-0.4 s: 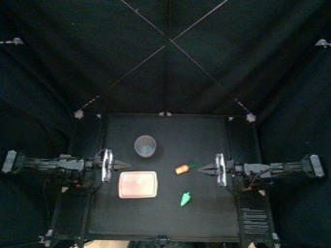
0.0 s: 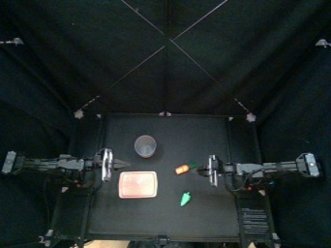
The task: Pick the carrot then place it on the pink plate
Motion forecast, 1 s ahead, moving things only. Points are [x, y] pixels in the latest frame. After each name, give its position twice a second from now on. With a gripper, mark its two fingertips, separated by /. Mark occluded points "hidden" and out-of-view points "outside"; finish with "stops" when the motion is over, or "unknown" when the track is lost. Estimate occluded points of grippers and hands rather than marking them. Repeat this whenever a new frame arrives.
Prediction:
right gripper: [191, 170]/[191, 172] [186, 166]/[187, 176] [182, 163]/[185, 180]

